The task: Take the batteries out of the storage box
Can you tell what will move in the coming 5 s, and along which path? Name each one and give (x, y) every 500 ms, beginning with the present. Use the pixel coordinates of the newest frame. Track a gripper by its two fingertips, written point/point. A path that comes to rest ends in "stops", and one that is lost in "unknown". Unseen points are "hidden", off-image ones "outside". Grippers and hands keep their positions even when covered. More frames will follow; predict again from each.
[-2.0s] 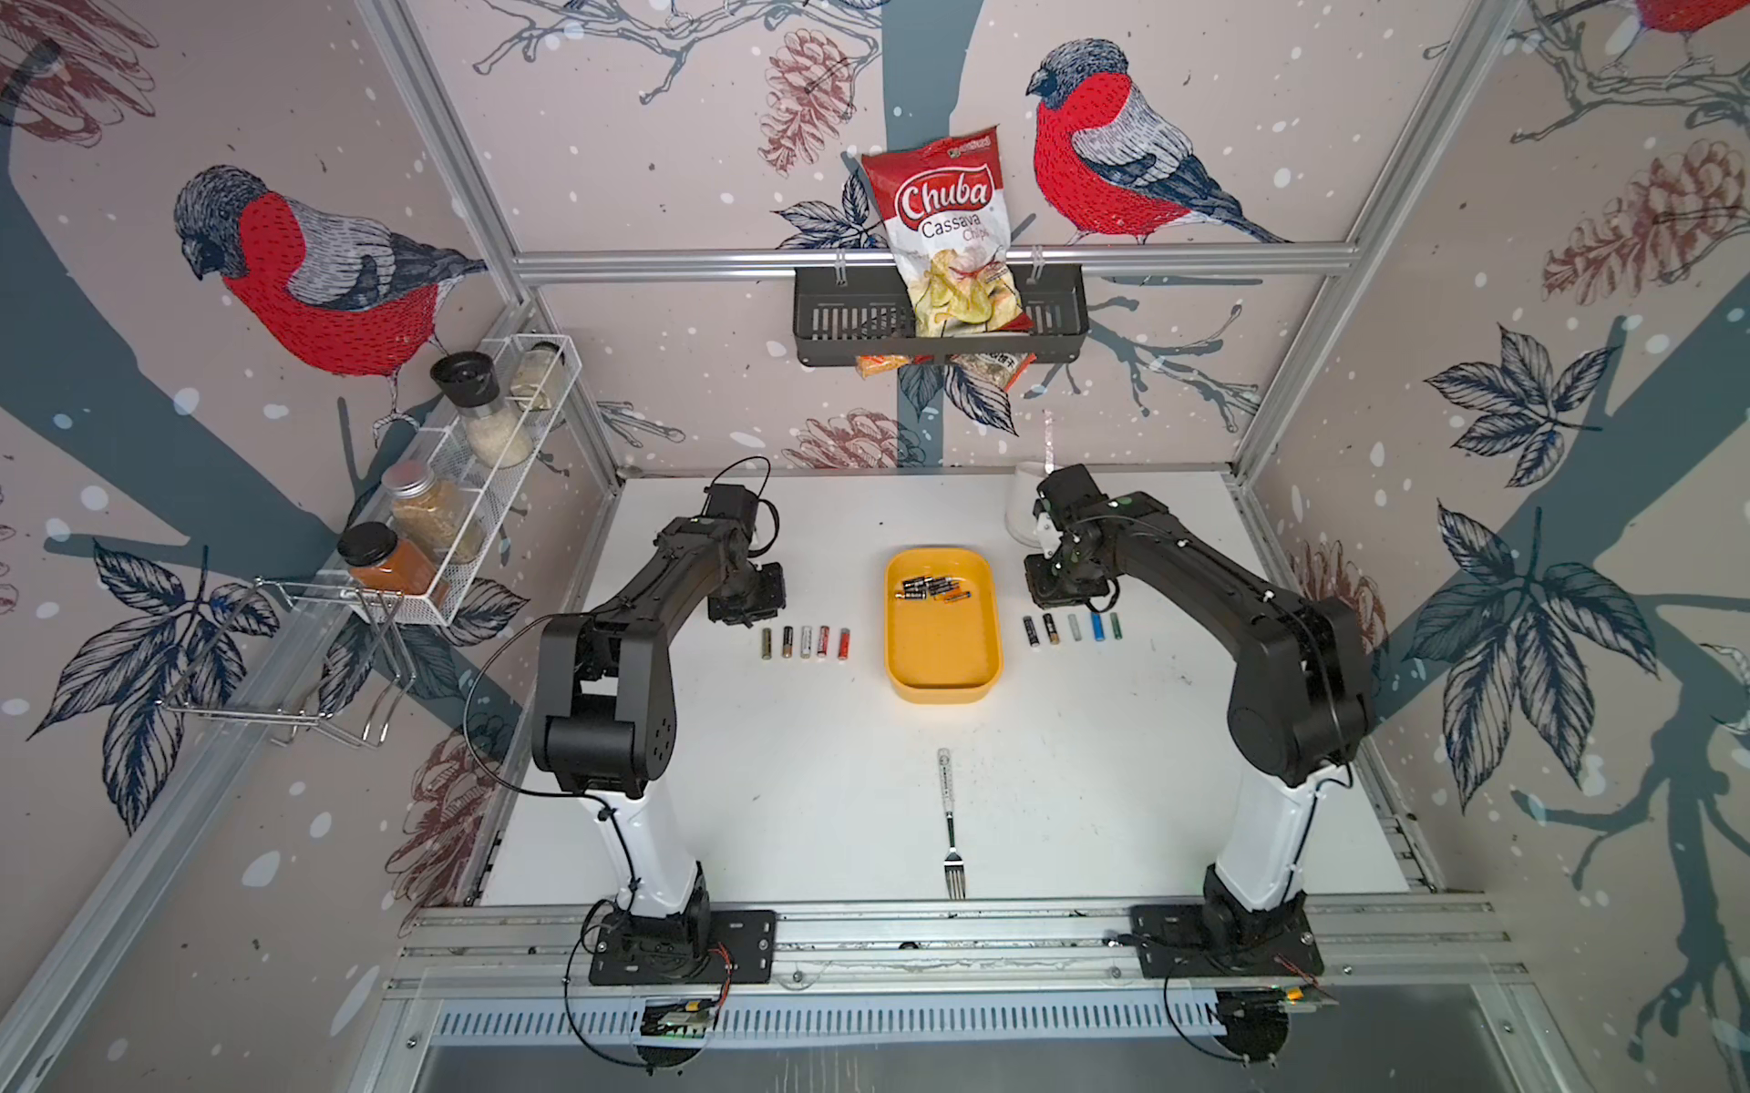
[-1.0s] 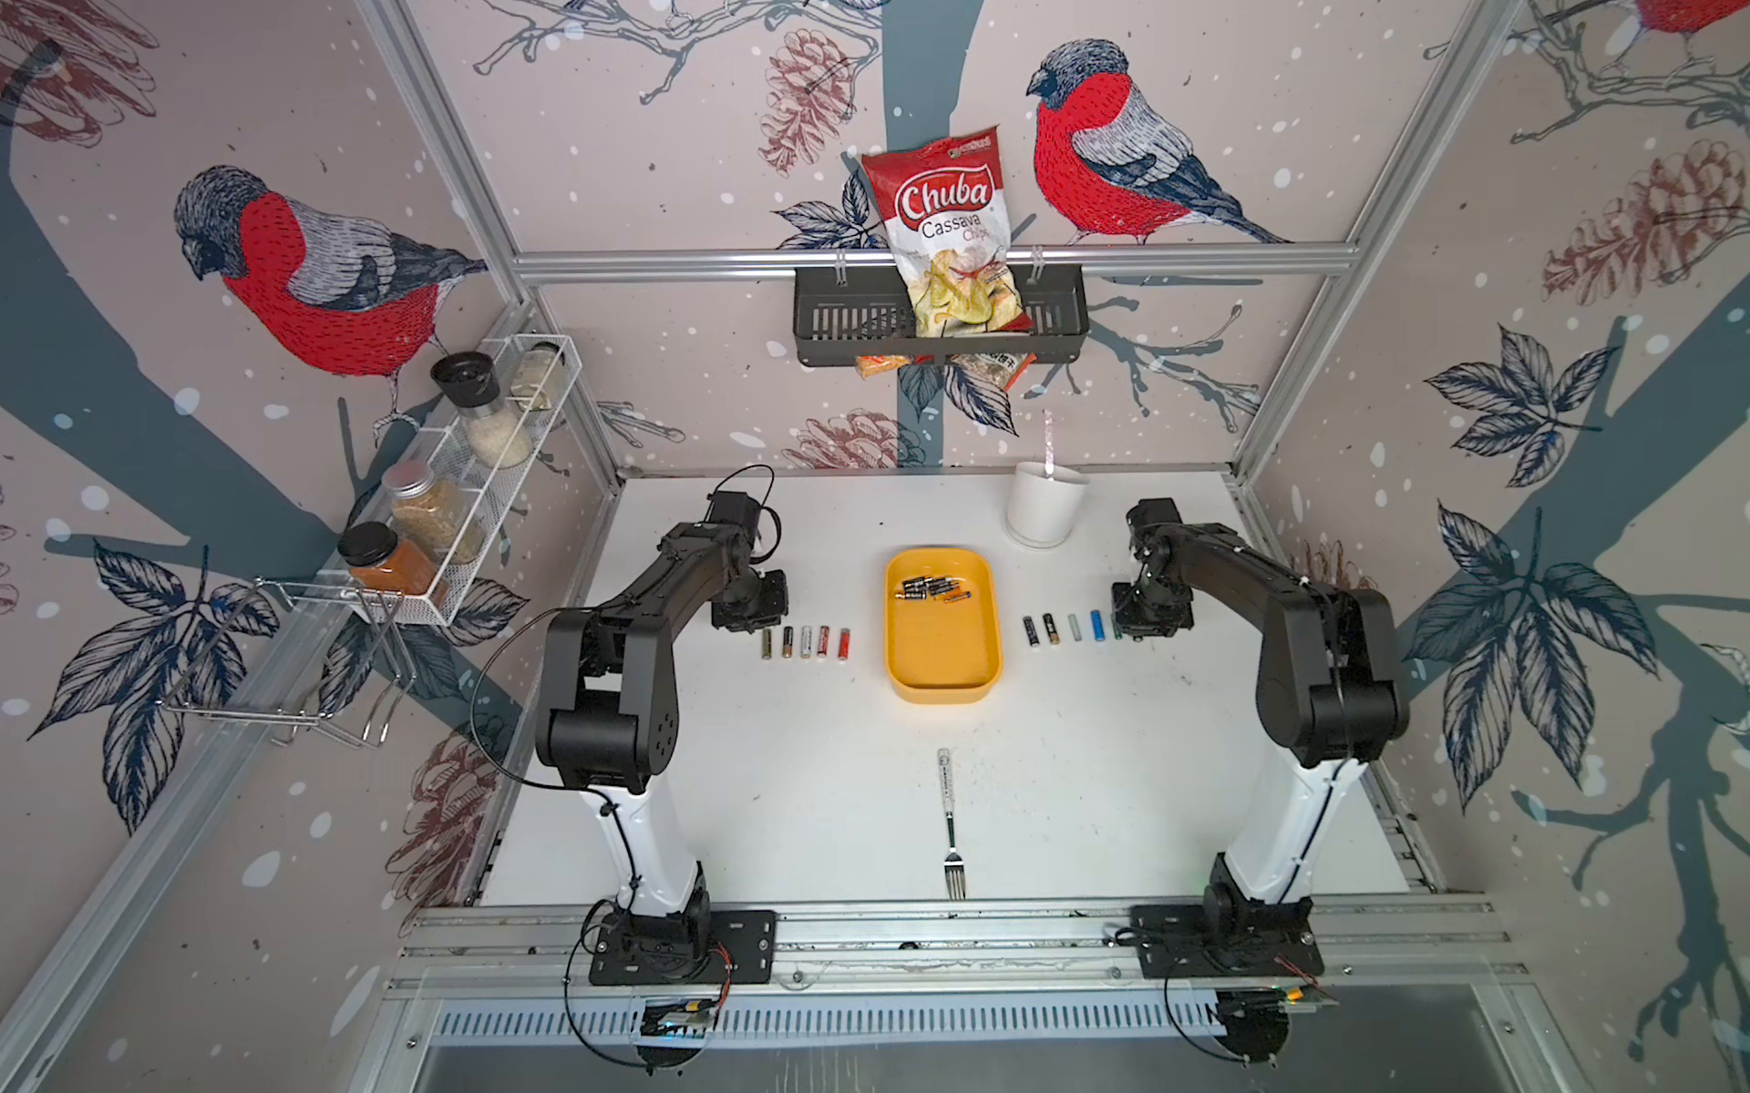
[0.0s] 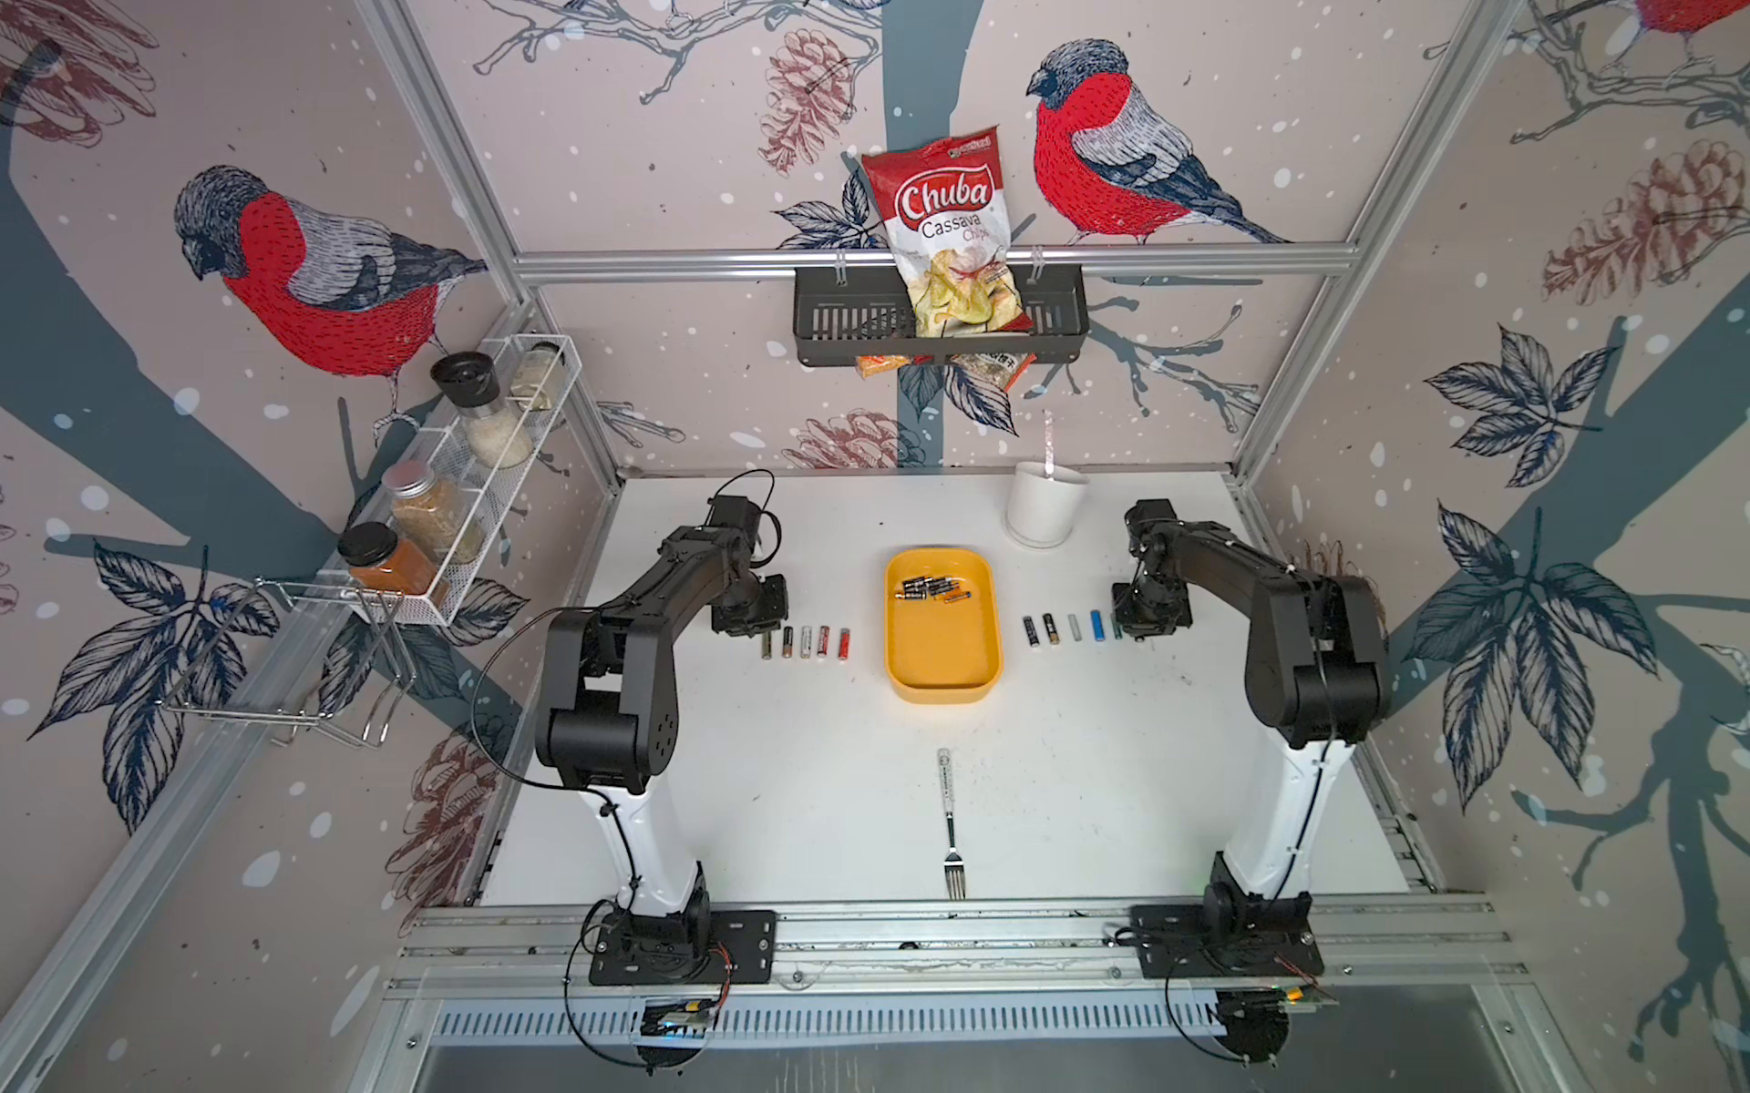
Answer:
robot's left gripper: (765, 628)/(779, 626) (764, 628)/(779, 625) (766, 610)/(781, 607) (798, 571)/(814, 571) (897, 558)/(912, 559) (917, 573)/(931, 575) (915, 578)/(929, 582) (912, 584)/(928, 589) (906, 598)/(923, 604) stops
robot's right gripper: (1132, 633)/(1145, 634) (1131, 634)/(1149, 634) (1132, 628)/(1151, 629) (1115, 600)/(1134, 600) (1064, 574)/(1082, 573) stops

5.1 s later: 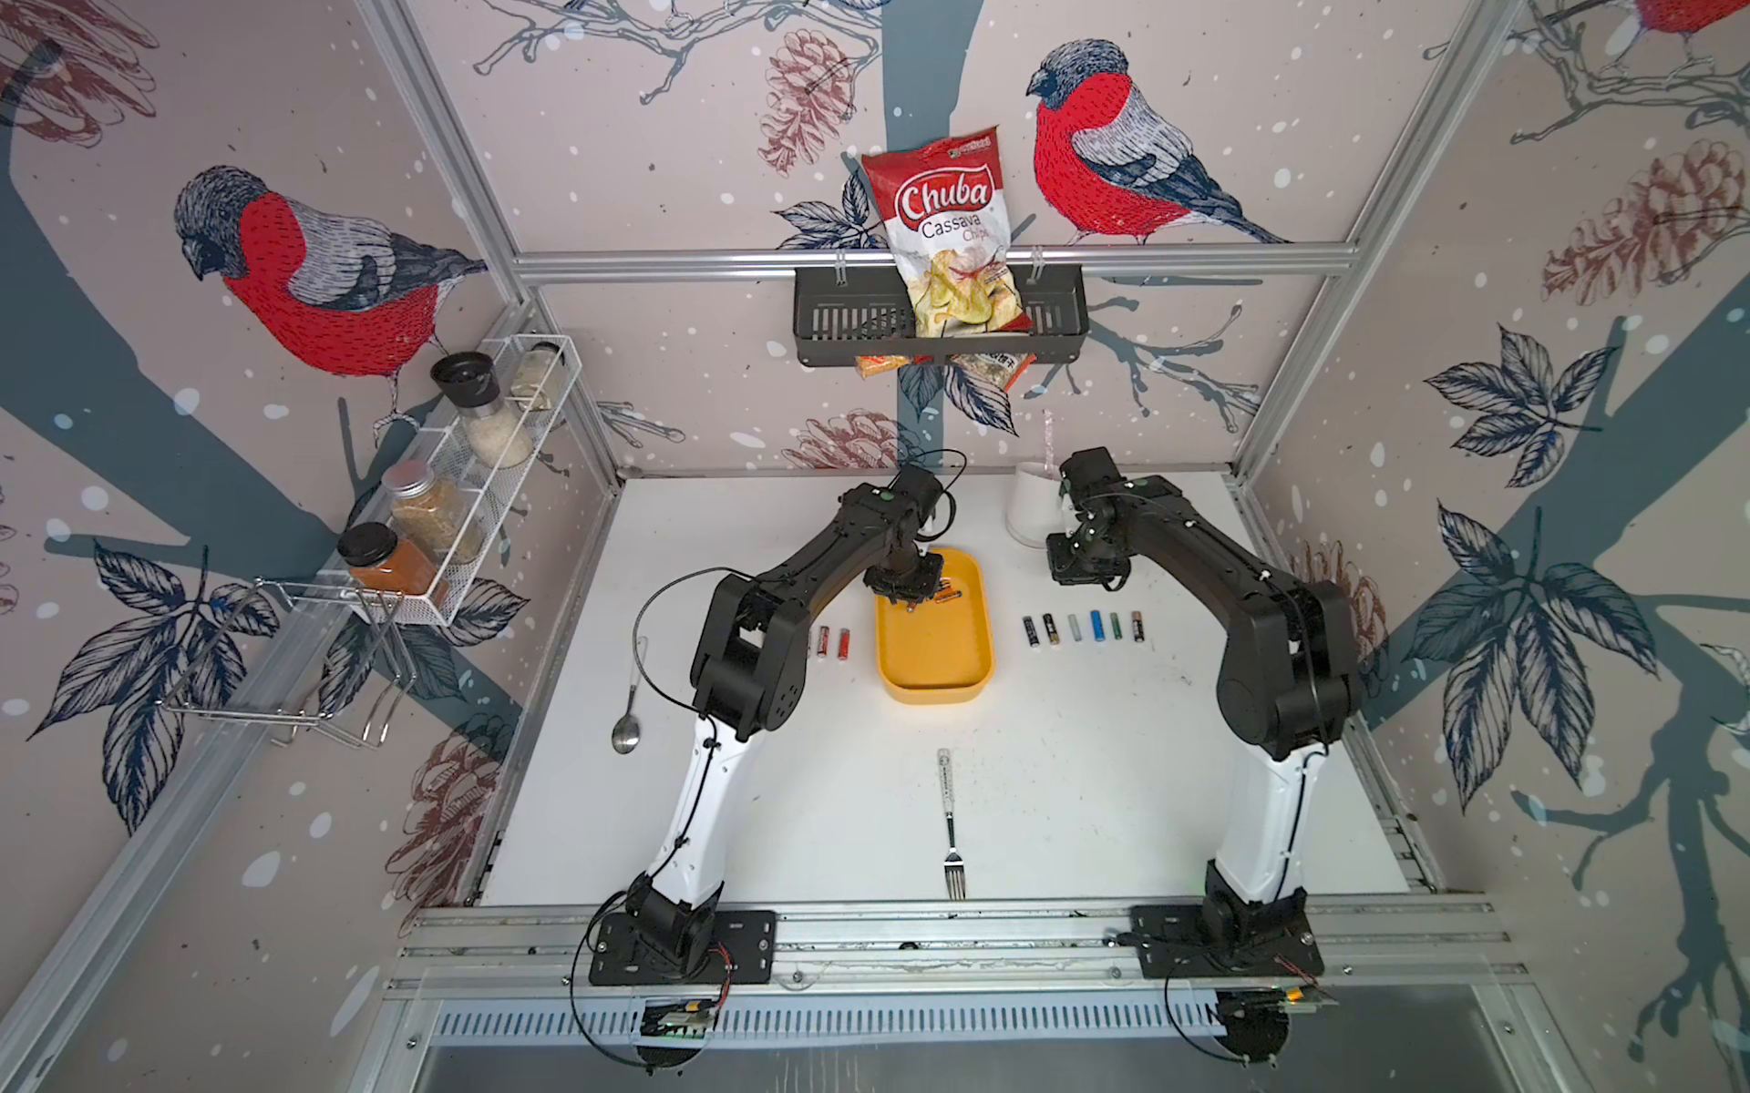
robot's left gripper: (912, 596)/(921, 598) (872, 585)/(881, 584) (779, 609)/(788, 607) (741, 644)/(751, 642) (743, 644)/(752, 642) (742, 644)/(752, 642) (741, 644)/(753, 641) (740, 643)/(754, 640) (738, 640)/(755, 636) (735, 620)/(753, 617) (745, 616)/(762, 612)
robot's right gripper: (1059, 578)/(1076, 577) (1038, 563)/(1056, 561) (1032, 562)/(1050, 561) (1034, 564)/(1051, 563) (1037, 567)/(1055, 565) (1038, 568)/(1056, 566) (1039, 569)/(1057, 567) (1039, 569)/(1057, 567) (1039, 569)/(1057, 567) (1009, 557)/(1028, 554) (955, 559)/(973, 555)

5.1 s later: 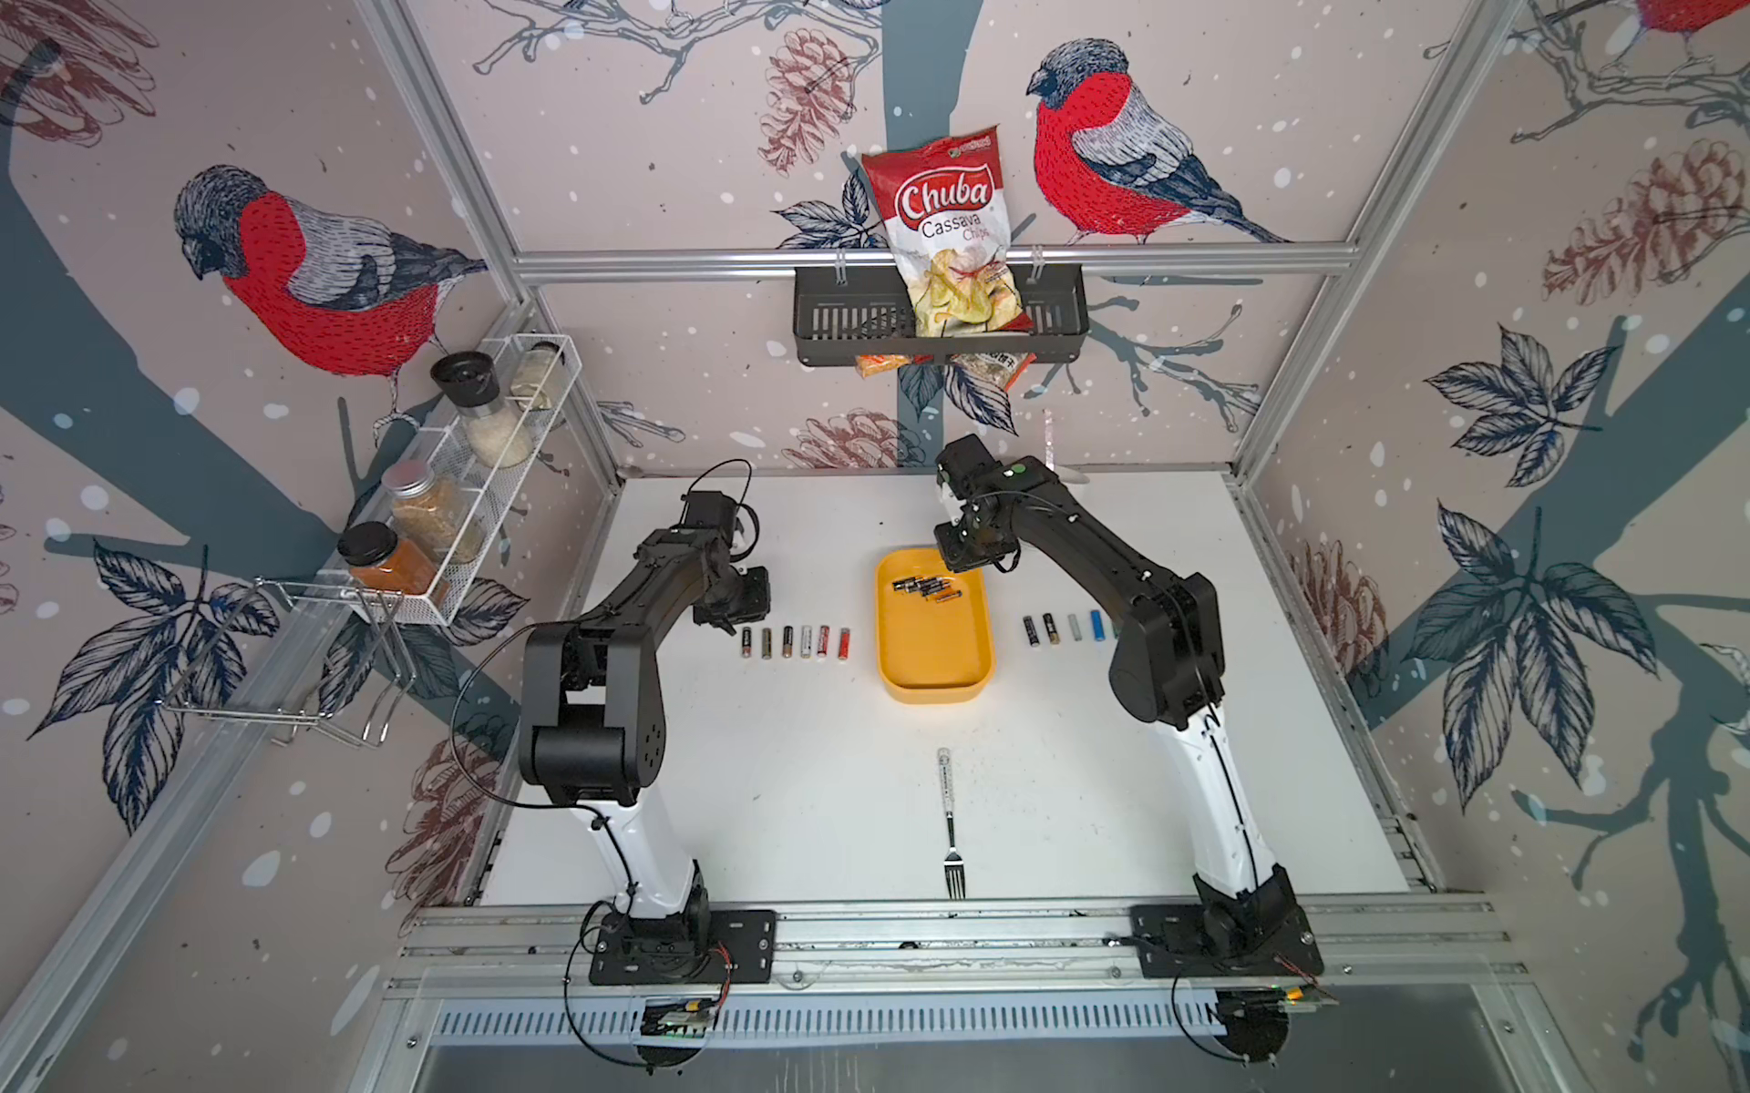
robot's right gripper: (950, 564)/(967, 559) (939, 578)/(957, 574) (928, 583)/(955, 576) (928, 589)/(956, 581) (927, 608)/(953, 599) (932, 615)/(963, 603) (941, 607)/(971, 597) (947, 610)/(974, 606) (951, 621)/(978, 618) (951, 628)/(973, 625) (953, 613)/(981, 612)

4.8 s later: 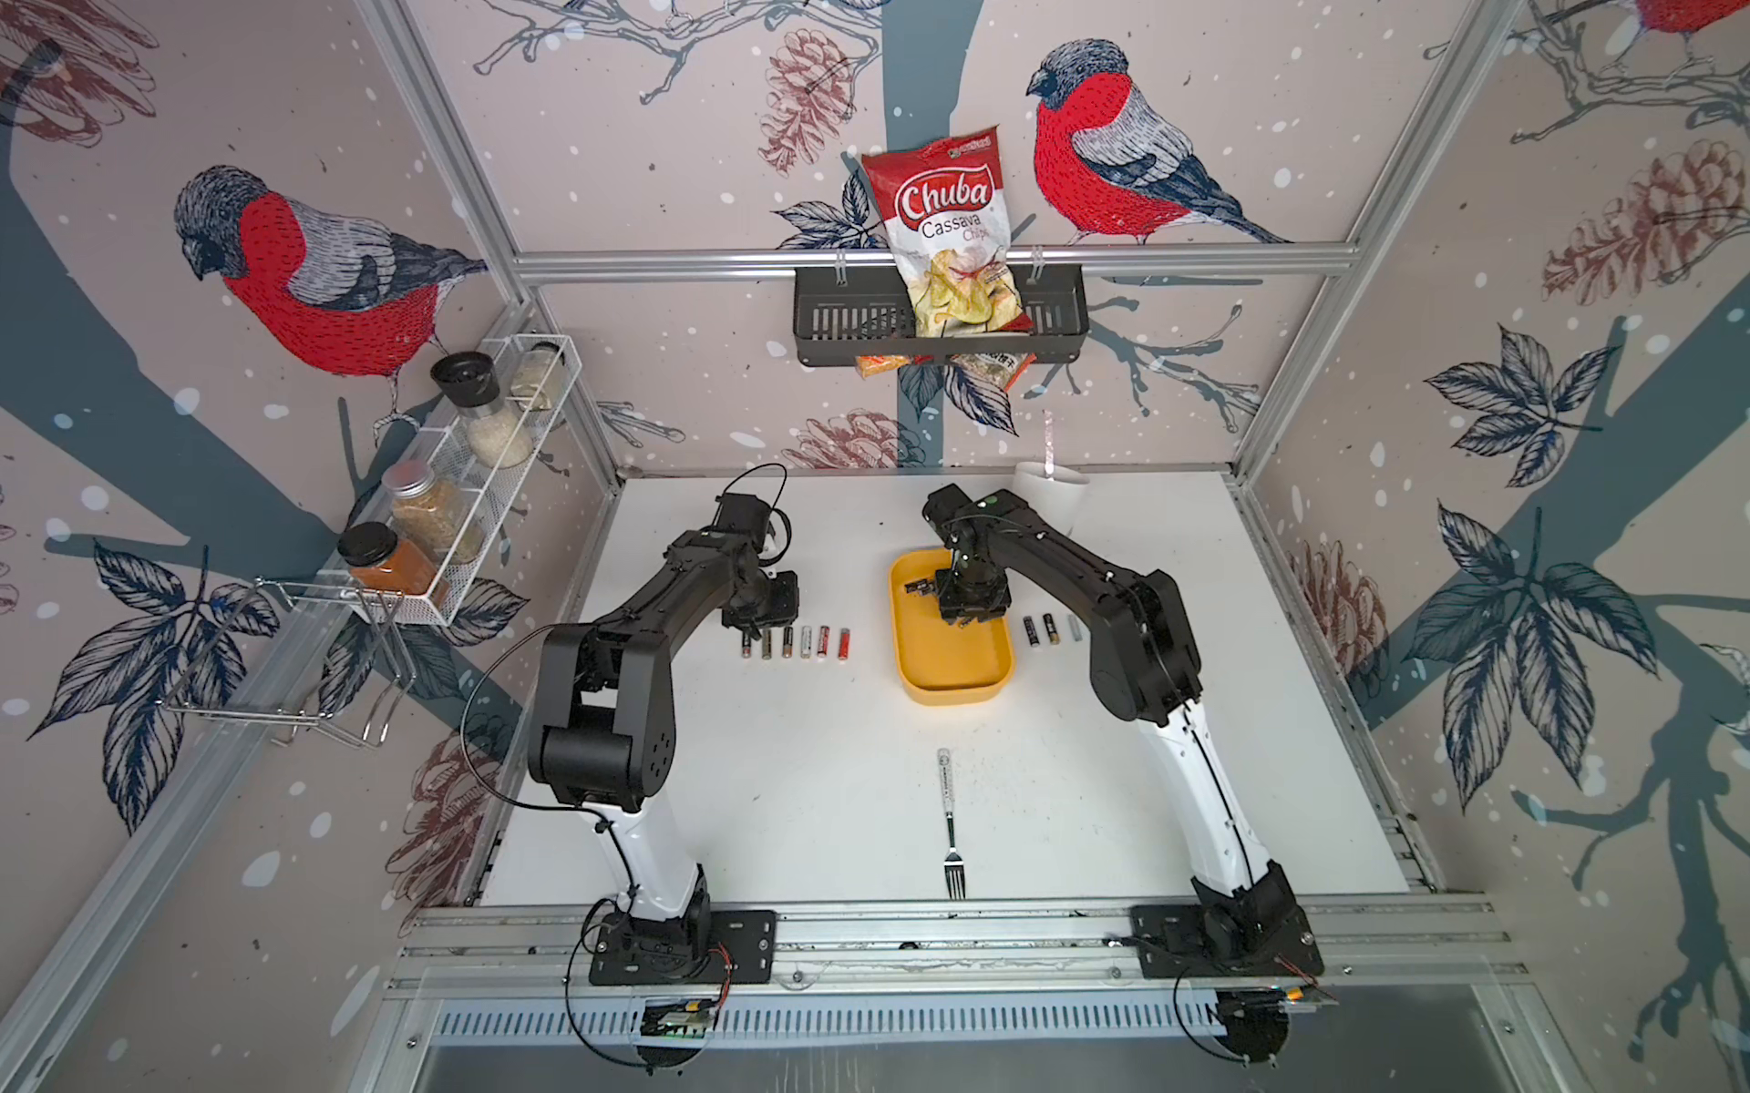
orange battery: (965, 618) (965, 620) (965, 622) (976, 615) (994, 601) (1014, 601) (1038, 653) (1042, 680) stops
robot's right gripper: (950, 620)/(979, 619) (956, 614)/(977, 613) (957, 620)/(967, 619) (955, 614)/(964, 613) (966, 591)/(975, 591) (1014, 594)/(1024, 594) (1041, 654)/(1052, 654) (1034, 676)/(1043, 675) stops

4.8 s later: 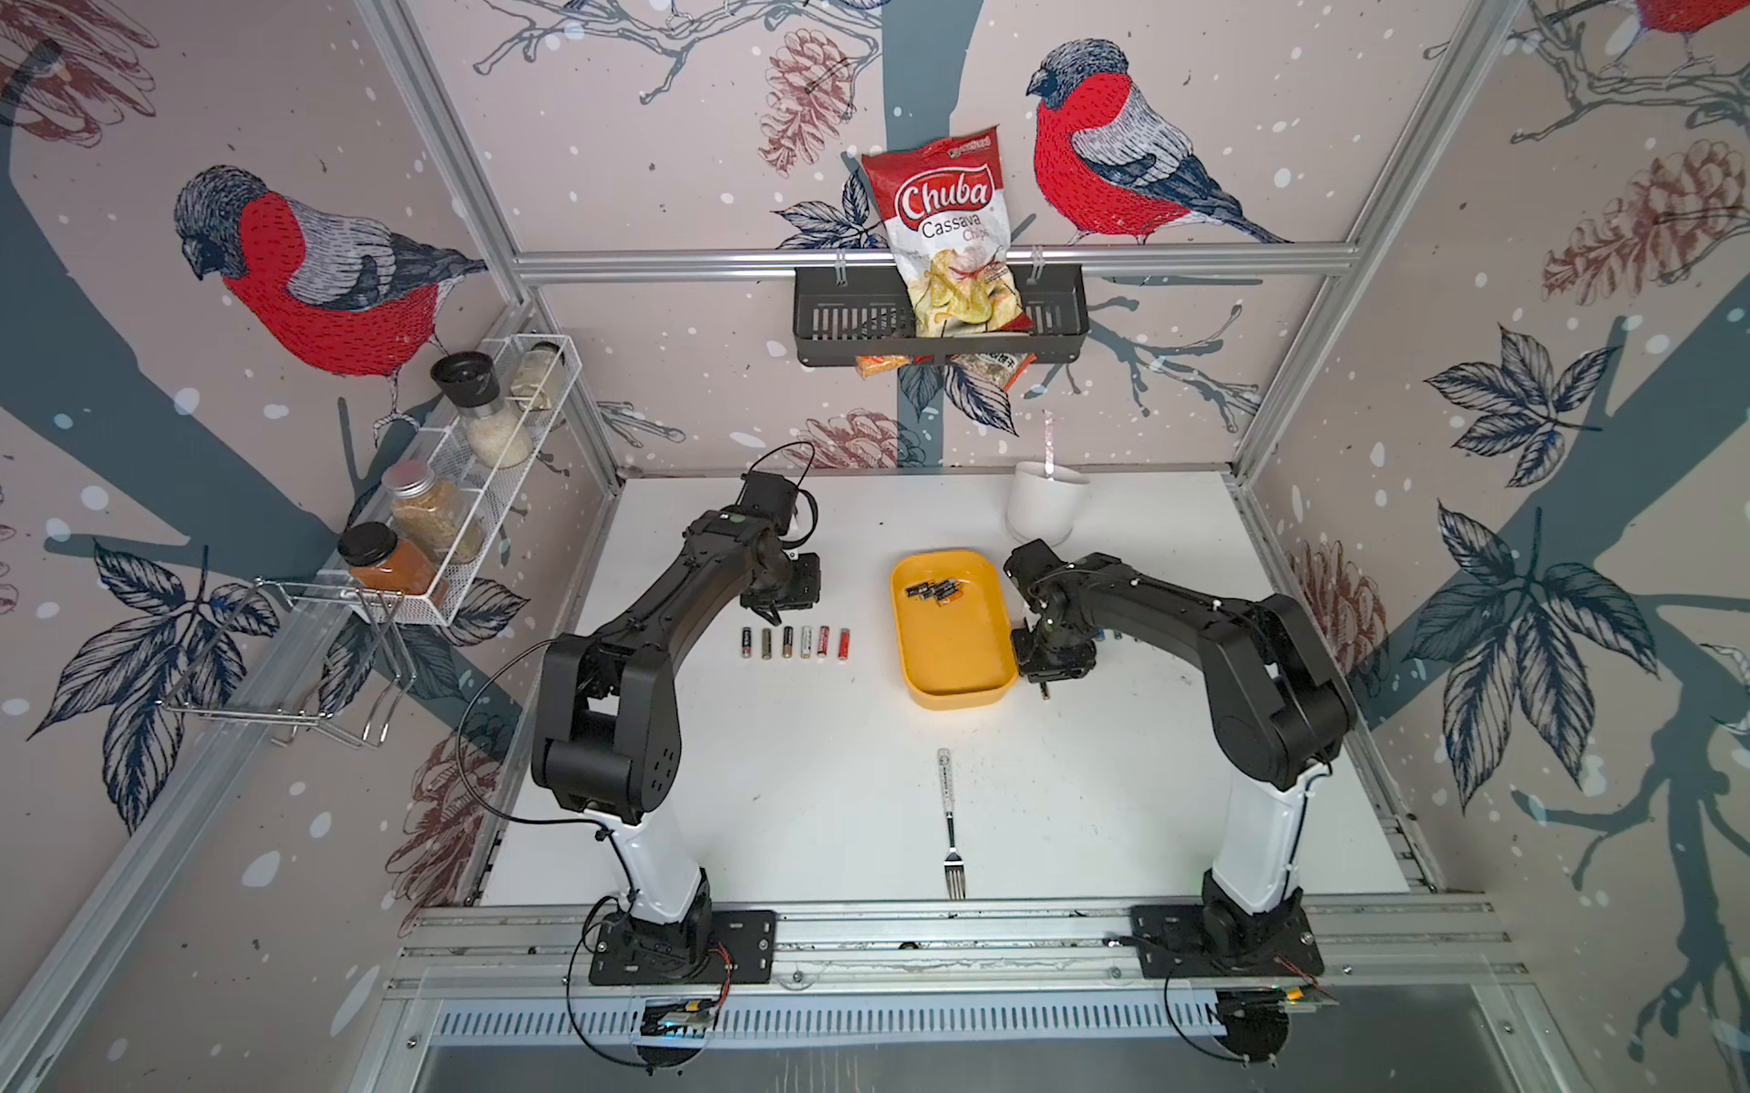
robot's left gripper: (794, 599)/(812, 598) (818, 577)/(837, 577) (878, 566)/(896, 568) (935, 566)/(952, 570) (940, 587)/(956, 591) (943, 596)/(958, 600) (946, 601)/(958, 604) (951, 601)/(958, 603) (952, 604)/(958, 605) (943, 607)/(949, 609) (909, 607)/(916, 608)
robot's right gripper: (1031, 679)/(1048, 678) (1028, 657)/(1046, 655) (1039, 649)/(1059, 649) (1056, 634)/(1076, 635) (1062, 630)/(1082, 632) (1067, 633)/(1087, 634) (1070, 634)/(1090, 635) (1071, 634)/(1091, 636) (1067, 629)/(1087, 631) (1046, 609)/(1065, 610) (1025, 599)/(1044, 600)

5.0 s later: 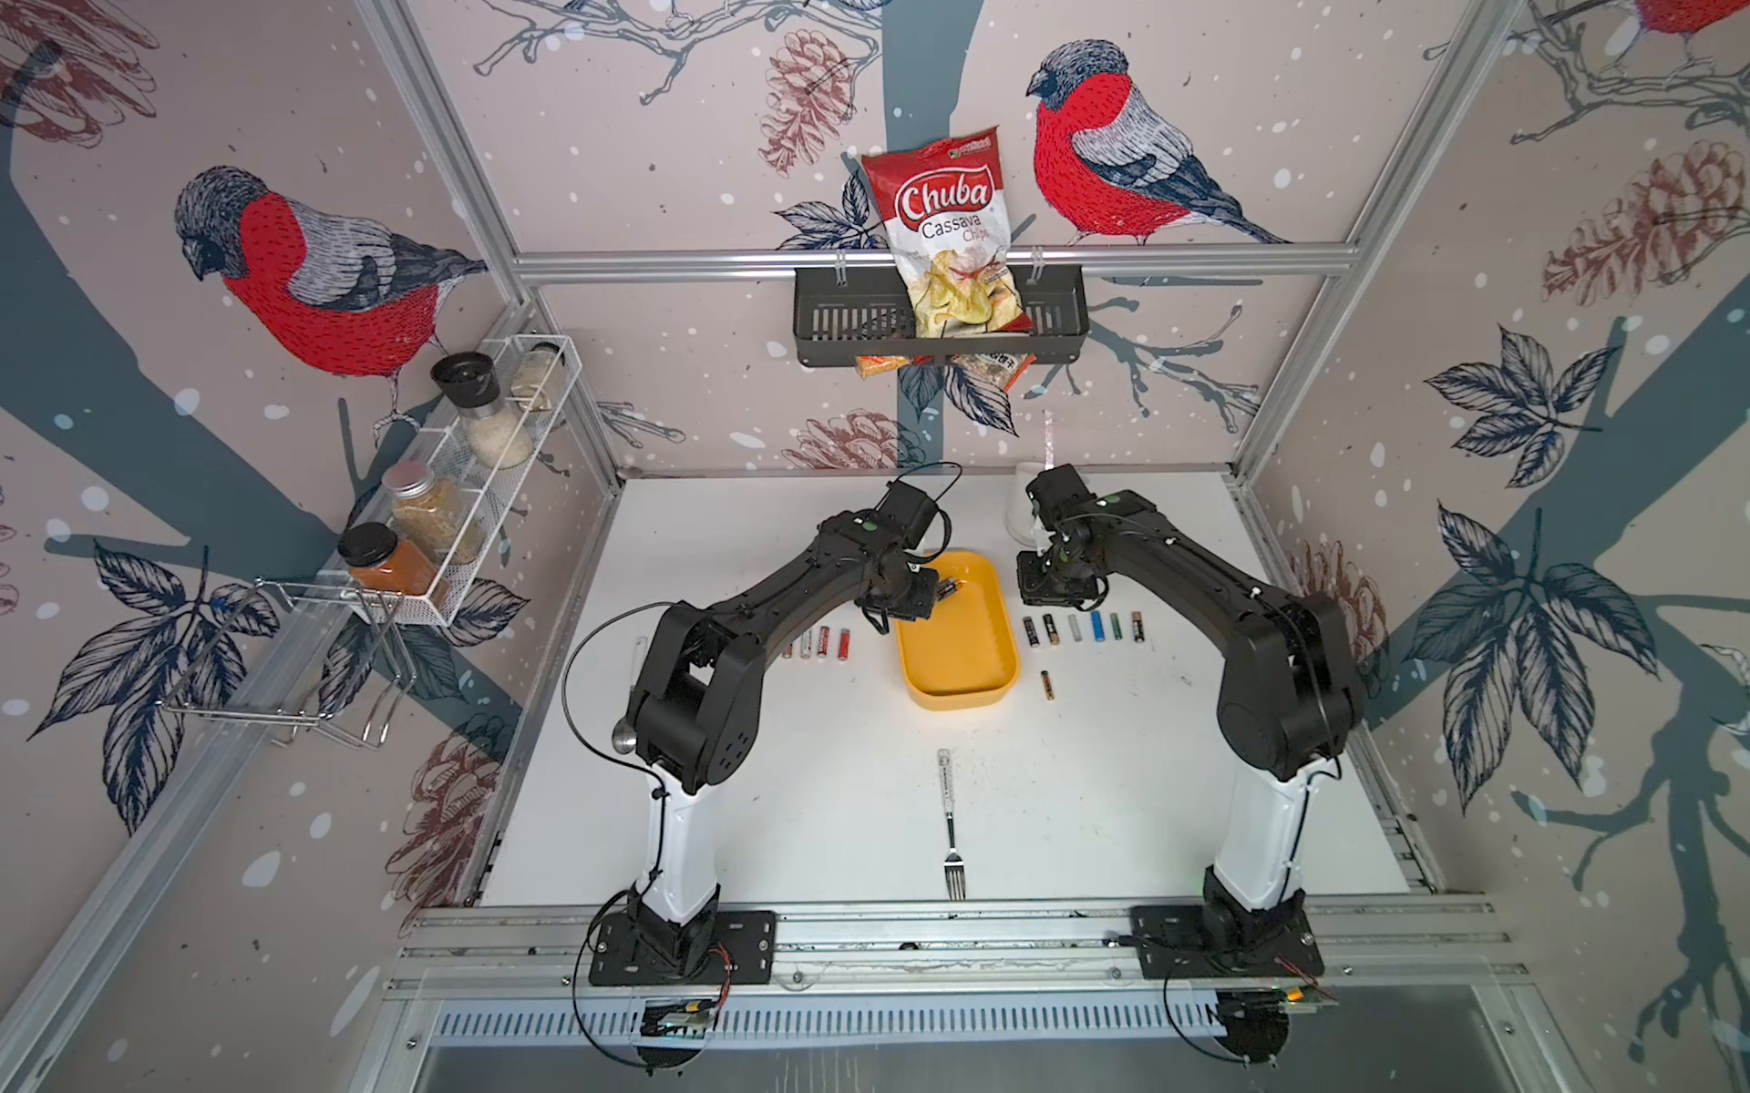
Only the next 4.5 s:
robot's left gripper: (909, 607)/(916, 608) (868, 627)/(875, 628) (846, 679)/(853, 679) (840, 692)/(847, 691) stops
robot's right gripper: (1024, 599)/(1044, 600) (1002, 587)/(1022, 587) (990, 581)/(1009, 580) stops

